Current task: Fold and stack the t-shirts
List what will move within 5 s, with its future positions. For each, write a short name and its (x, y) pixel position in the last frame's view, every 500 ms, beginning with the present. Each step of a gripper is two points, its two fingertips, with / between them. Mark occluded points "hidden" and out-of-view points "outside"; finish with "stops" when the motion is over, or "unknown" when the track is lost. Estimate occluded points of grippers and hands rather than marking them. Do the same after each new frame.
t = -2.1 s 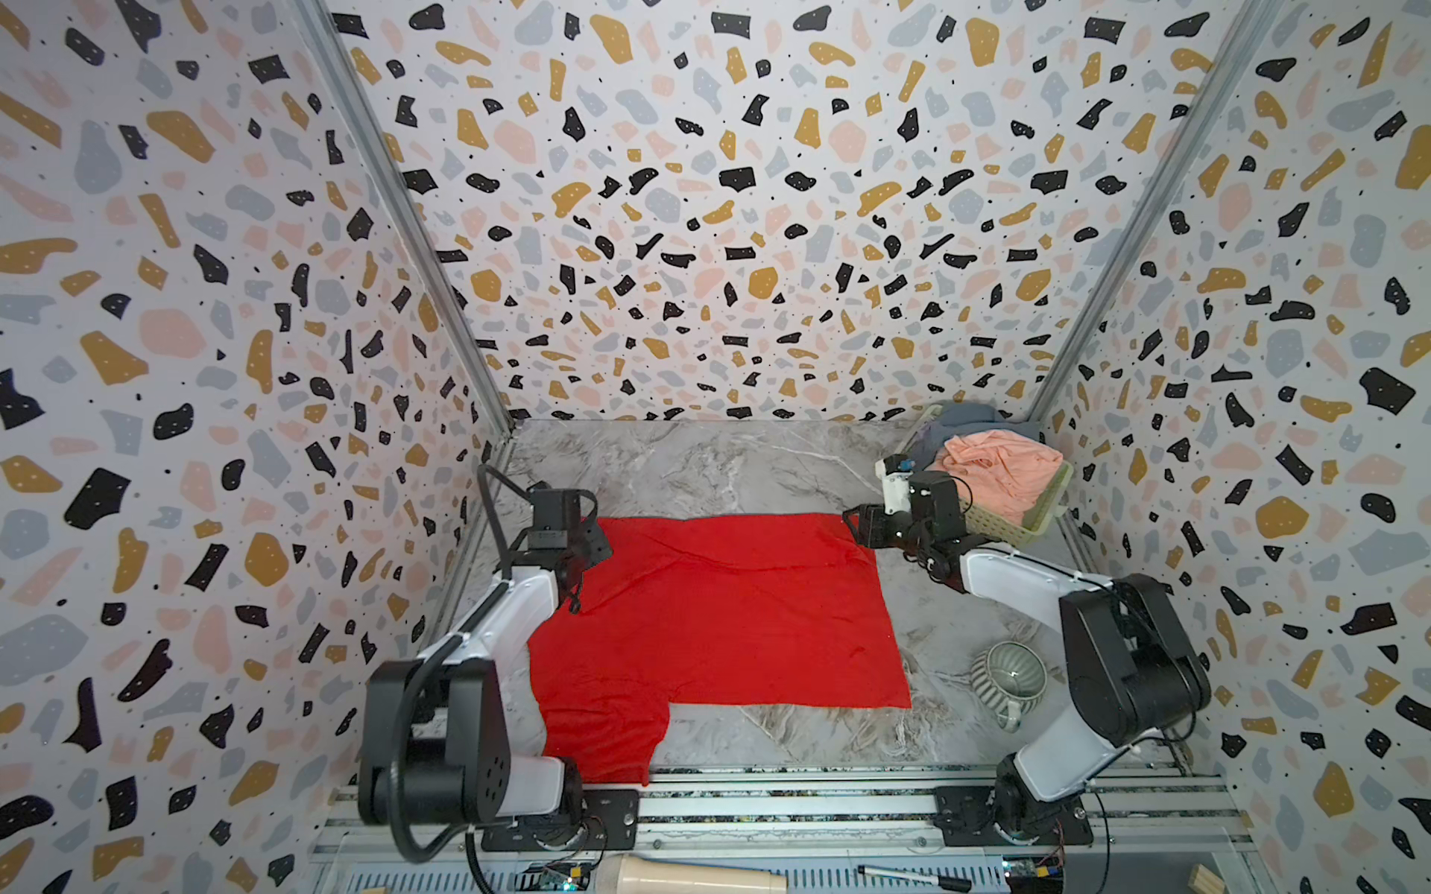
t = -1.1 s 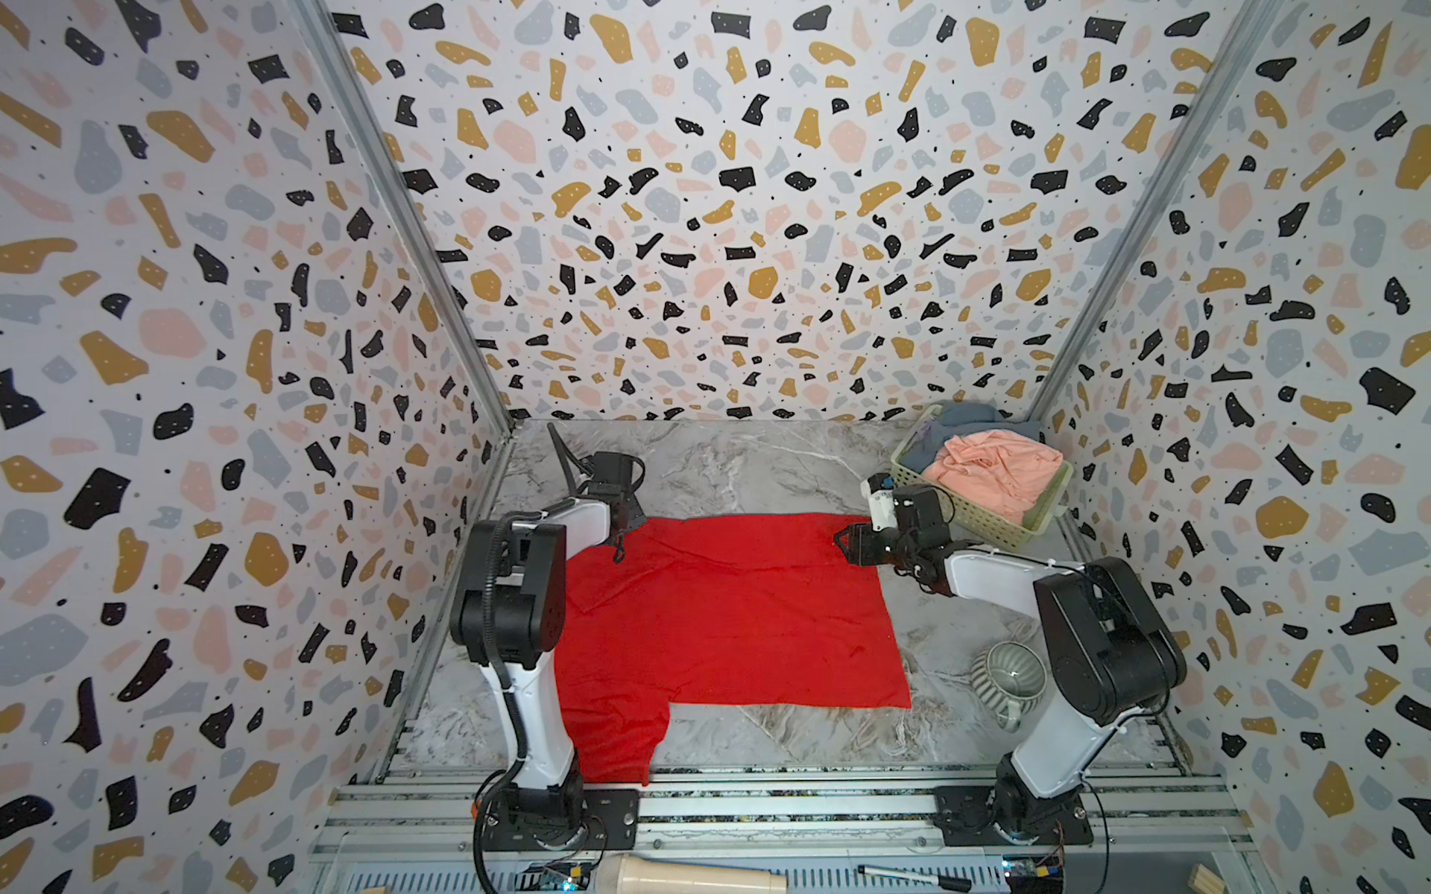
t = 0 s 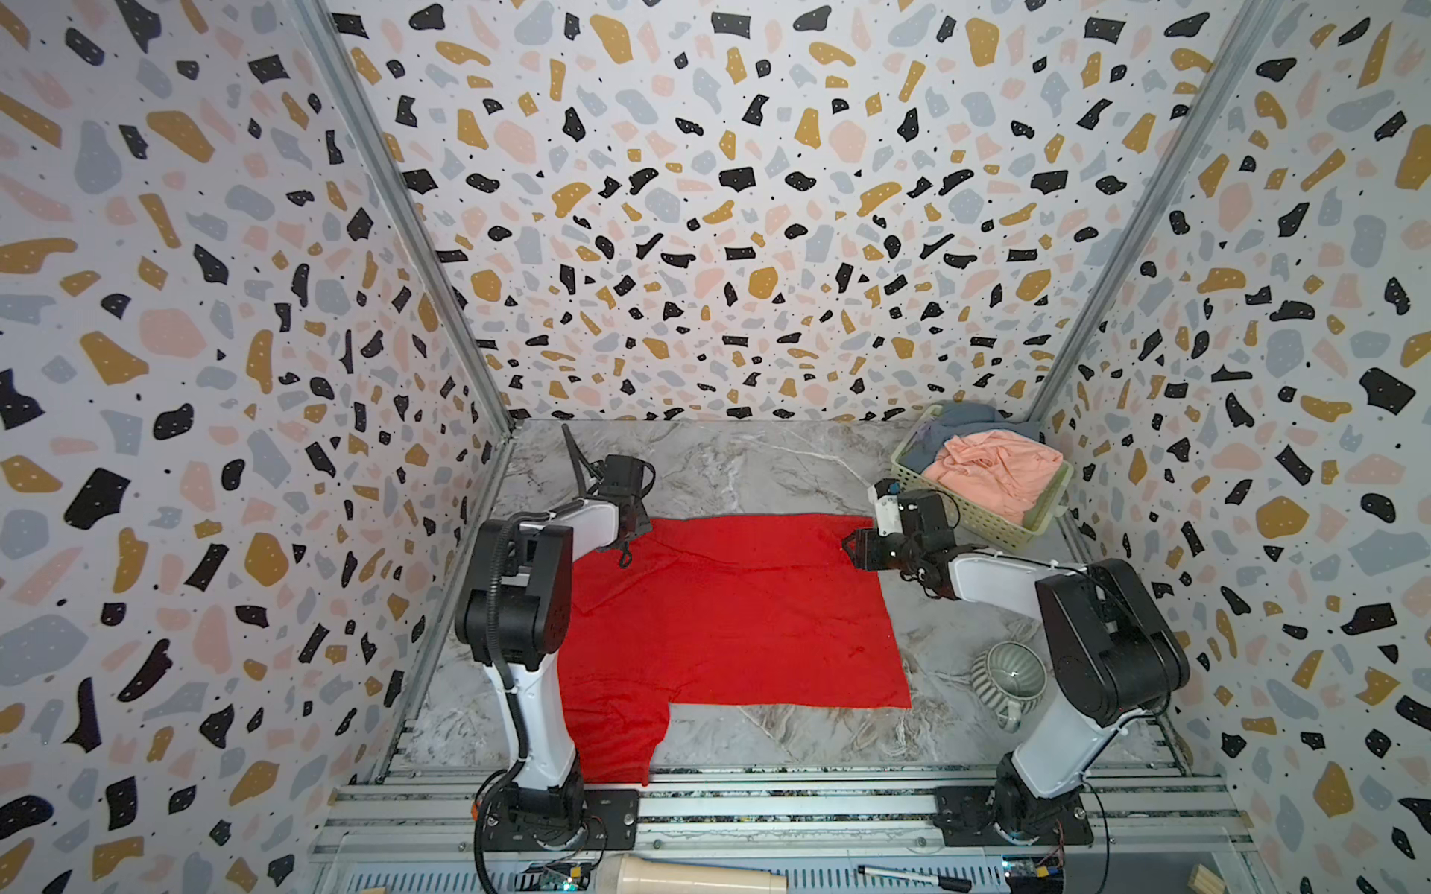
red t-shirt: (707, 626) (707, 626) (707, 626) (707, 626) (706, 617) (702, 574) (700, 548) stops
robot's left gripper: (619, 527)/(620, 526) (629, 544)/(630, 543) (619, 534)/(657, 522) (617, 564)/(651, 551) (610, 575)/(640, 558) (624, 519)/(649, 504) (614, 517)/(638, 501) (569, 578)/(611, 550) (559, 695)/(597, 658) (573, 721)/(604, 687) (590, 711)/(605, 690)
robot's right gripper: (843, 543)/(866, 542) (848, 552)/(871, 551) (860, 547)/(884, 548) (833, 530)/(856, 528) (823, 557)/(845, 555) (820, 513)/(841, 513) (805, 480)/(828, 479) (818, 503)/(855, 503) (864, 581)/(905, 588) (875, 590)/(916, 600) (875, 580)/(916, 589)

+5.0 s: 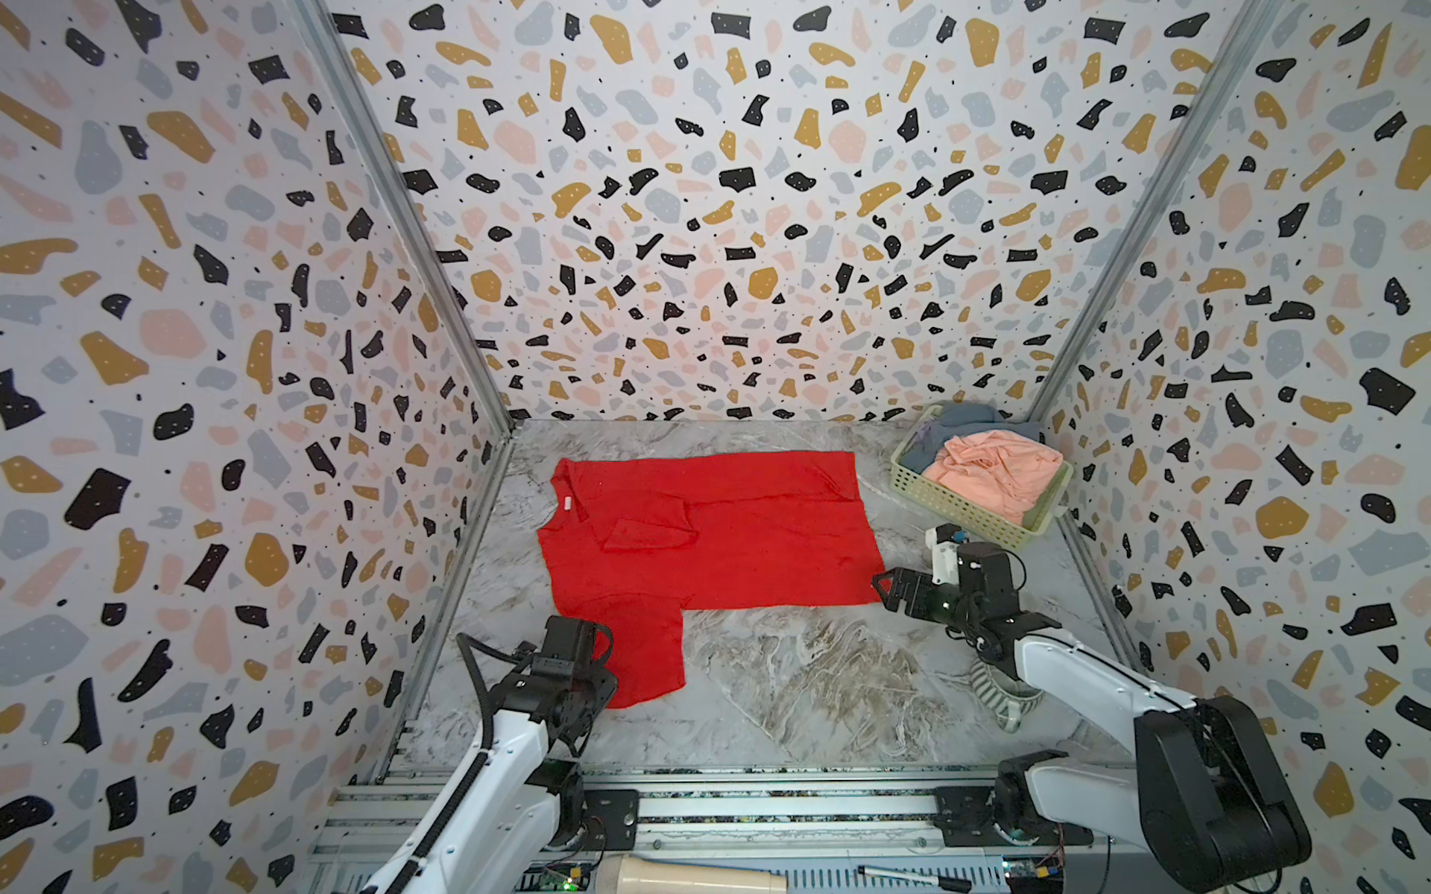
red t-shirt: (700, 548) (700, 548) (700, 548) (702, 543) (709, 536) (709, 516) (709, 512) (709, 512) (709, 512) (718, 505) (728, 534)
robot's left gripper: (590, 711)/(605, 690) (597, 698)/(597, 697) (596, 675)/(597, 674) (586, 658)/(587, 657) (603, 569)/(604, 568) (599, 466)/(600, 465) (604, 463)/(613, 456) (594, 469)/(615, 454) (605, 529)/(628, 512) (605, 506)/(625, 490) (666, 450)/(686, 437)
robot's right gripper: (875, 580)/(916, 589) (881, 601)/(915, 613) (869, 592)/(890, 597) (889, 607)/(889, 607) (874, 554)/(875, 554) (868, 506)/(868, 506) (852, 486)/(872, 495) (848, 468)/(874, 474) (819, 481)/(843, 485) (824, 521)/(848, 525) (768, 652)/(787, 646)

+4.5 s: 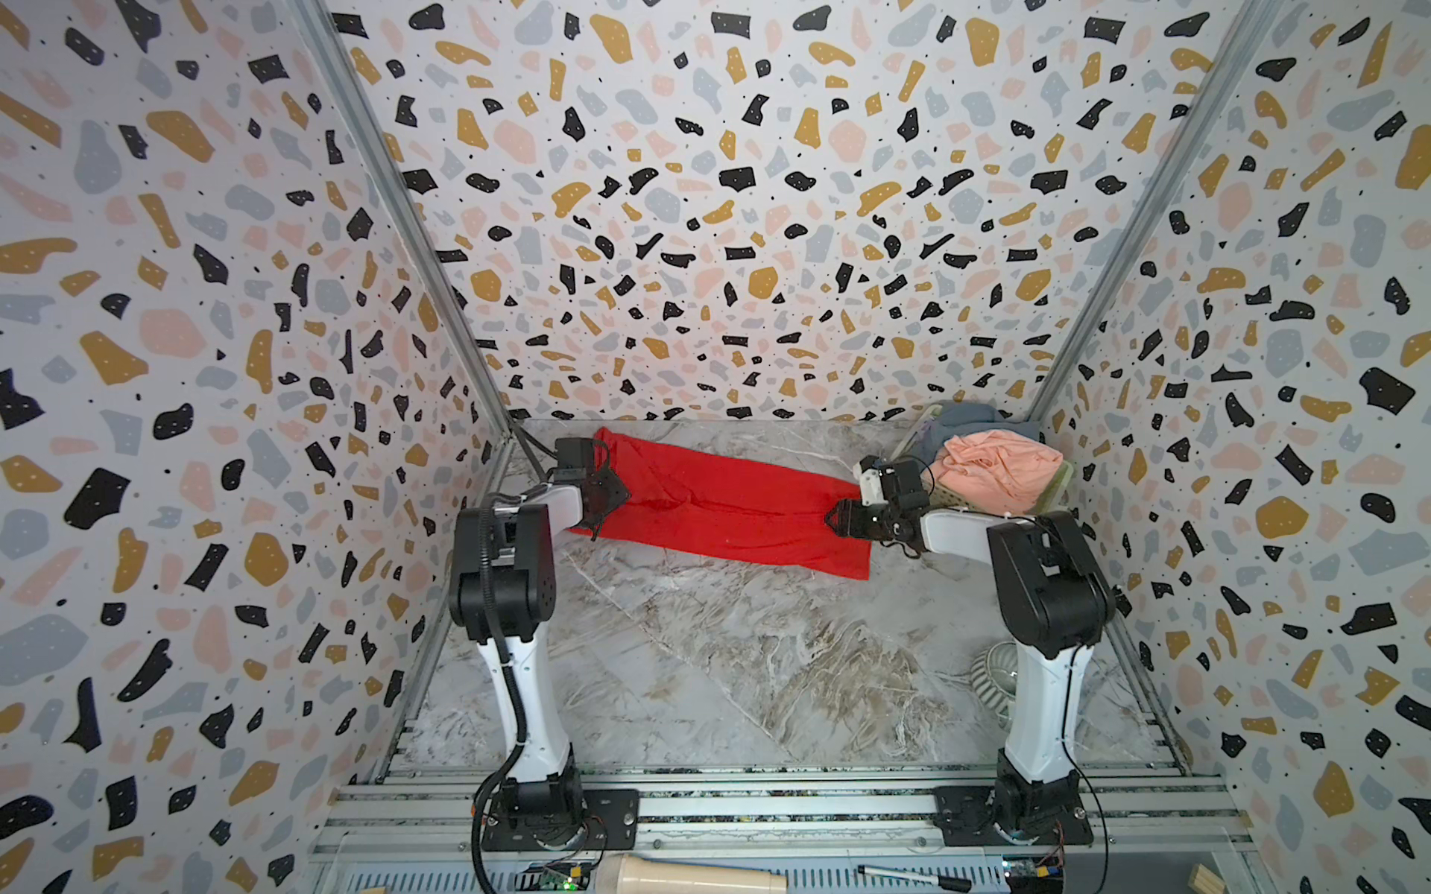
red t-shirt: (718, 505) (728, 534) (736, 557) (736, 559) (745, 559) (745, 559) (745, 559) (745, 560) (747, 568) (745, 536) (745, 522)
robot's left gripper: (605, 506)/(625, 490) (666, 450)/(686, 437) (669, 465)/(693, 455) (702, 469)/(725, 460) (720, 469)/(743, 461) (677, 527)/(707, 520) (666, 685)/(696, 681) (694, 685)/(702, 683) (700, 690)/(701, 690) (714, 595)/(715, 595) (699, 534)/(700, 533)
robot's right gripper: (824, 521)/(848, 525) (768, 652)/(787, 646) (760, 603)/(777, 597) (739, 634)/(755, 623) (754, 637)/(779, 624) (802, 654)/(835, 642) (819, 692)/(847, 687) (806, 686)/(816, 684) (814, 695)/(814, 695) (809, 586)/(809, 586) (797, 528)/(797, 528)

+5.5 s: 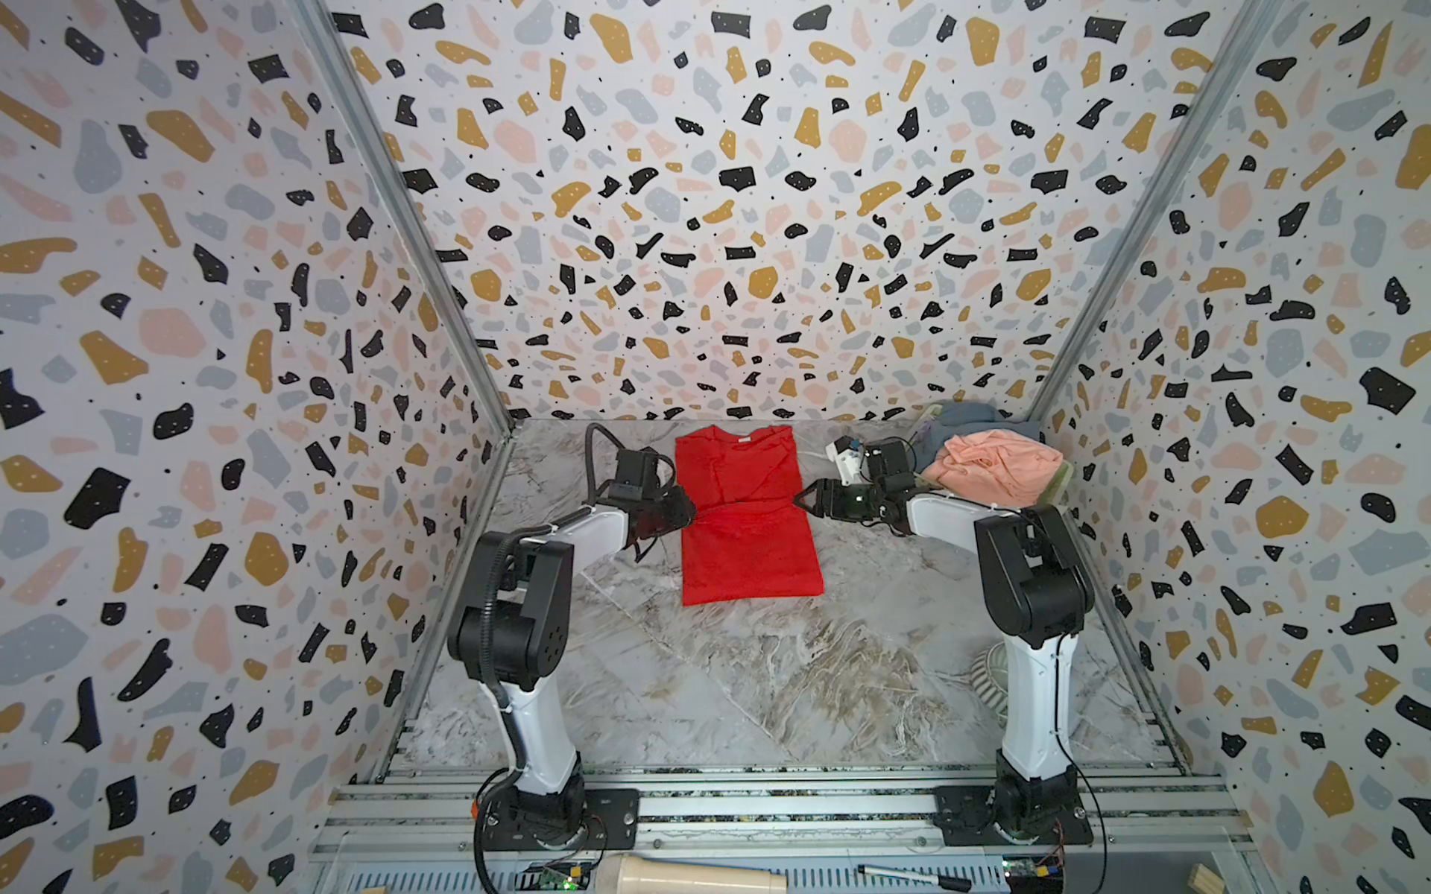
red t-shirt: (745, 516) (745, 516) (745, 516) (745, 526) (745, 541) (747, 568) (747, 558) (746, 544) stops
robot's left gripper: (682, 514)/(695, 509) (663, 538)/(690, 528) (667, 617)/(693, 606) (693, 602)/(702, 597) (694, 627)/(695, 626) (695, 596)/(696, 596) (701, 525)/(702, 525) (689, 504)/(690, 504) (656, 498)/(674, 487) (722, 508)/(746, 503) (698, 522)/(723, 517)
robot's right gripper: (795, 499)/(814, 503) (820, 538)/(842, 542) (819, 599)/(840, 610) (806, 584)/(816, 591) (816, 611)/(817, 611) (820, 606)/(821, 606) (810, 523)/(811, 523) (794, 489)/(799, 490) (816, 475)/(835, 482) (784, 542)/(811, 545) (803, 564)/(832, 568)

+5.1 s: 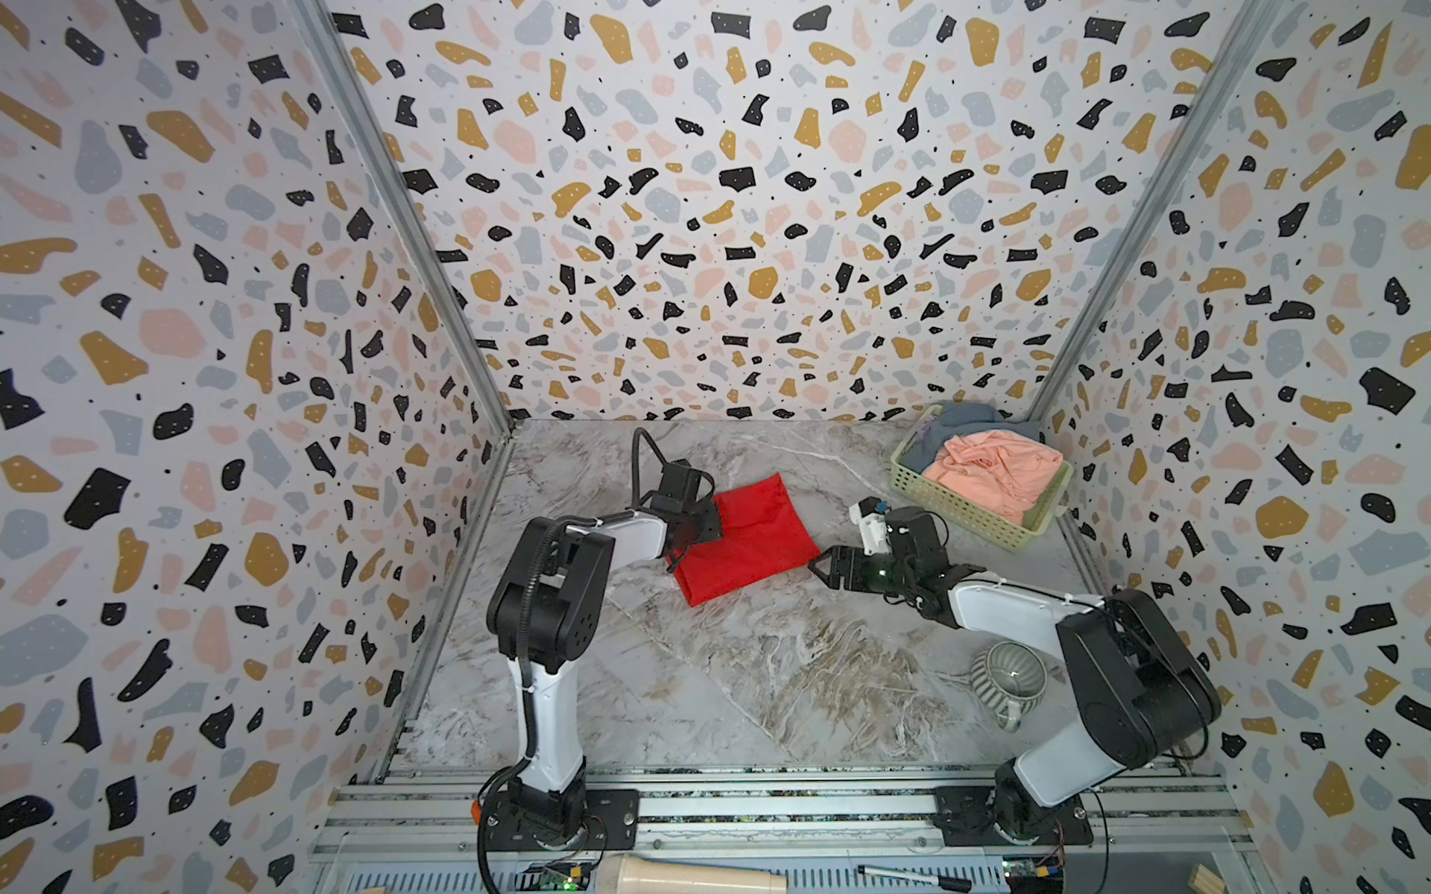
red t-shirt: (740, 539) (805, 570) (869, 600) (907, 618) (814, 596) (640, 585) (539, 630) (523, 644) (515, 645) (507, 647) (500, 649)
robot's left gripper: (698, 528)/(722, 522) (821, 575)/(846, 580) (856, 582)/(882, 587) (902, 605)/(928, 620) (807, 574)/(834, 576) (616, 586)/(642, 571) (526, 641)/(551, 615) (513, 657)/(537, 628) (542, 606)/(575, 578) (597, 634)/(630, 608) (572, 646)/(603, 616)
robot's right gripper: (810, 564)/(841, 568) (877, 529)/(911, 538) (914, 558)/(952, 572) (962, 549)/(1004, 573) (995, 535)/(1040, 565) (986, 524)/(1027, 553) (985, 519)/(1025, 547) (985, 519)/(1025, 546) (980, 519)/(1019, 546) (973, 522)/(1012, 549) (969, 523)/(1007, 549)

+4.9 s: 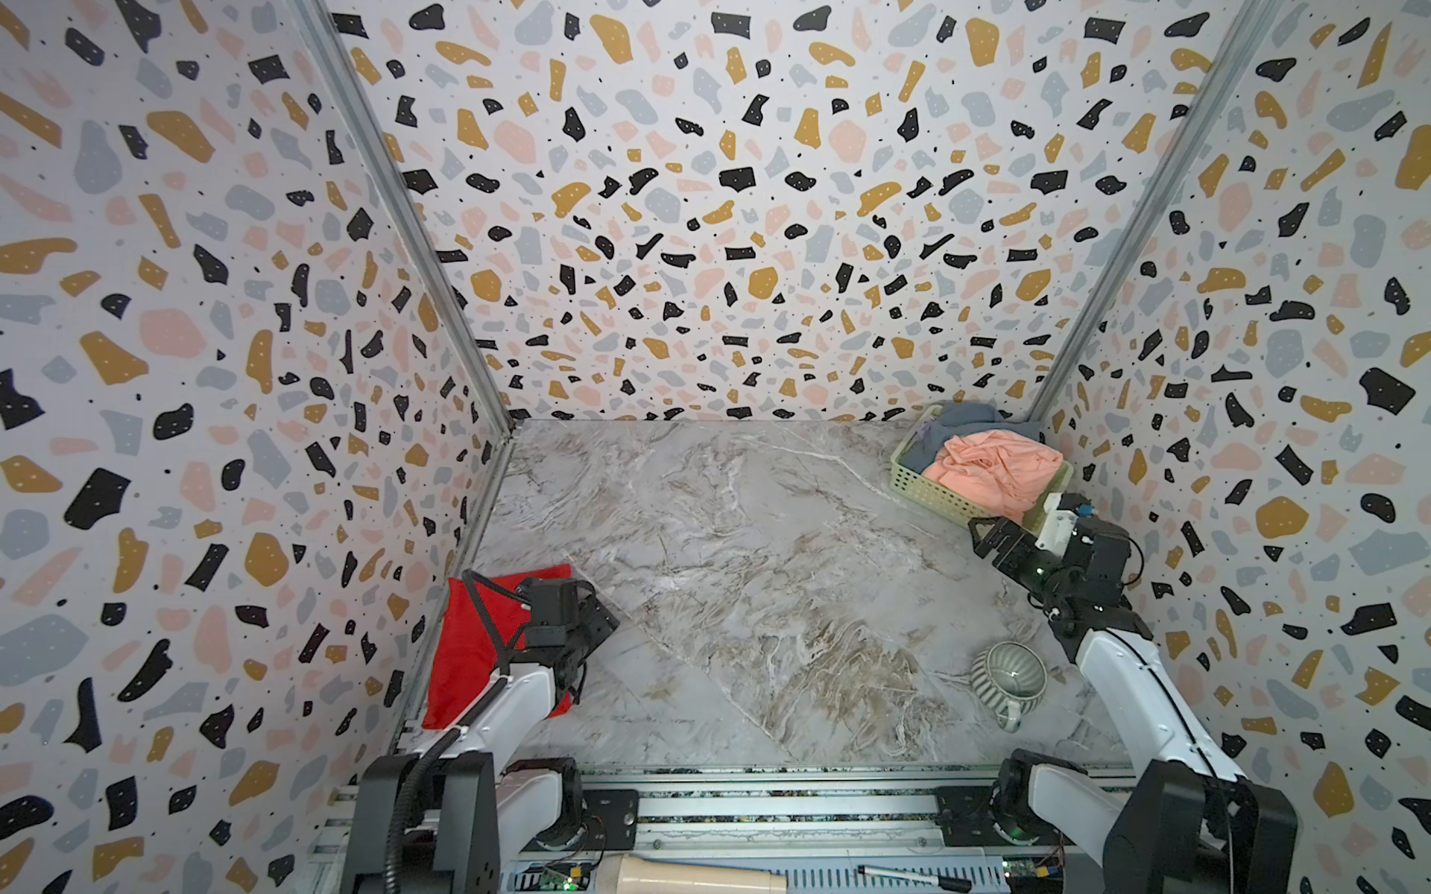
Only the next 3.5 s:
robot's left gripper: (574, 642)/(604, 612) (571, 548)/(619, 524) (514, 550)/(576, 527) (516, 581)/(575, 560) (521, 564)/(580, 545) stops
robot's right gripper: (972, 522)/(1010, 548) (948, 519)/(997, 537) (967, 531)/(1023, 548) (961, 538)/(1017, 549) (944, 549)/(1001, 554) stops

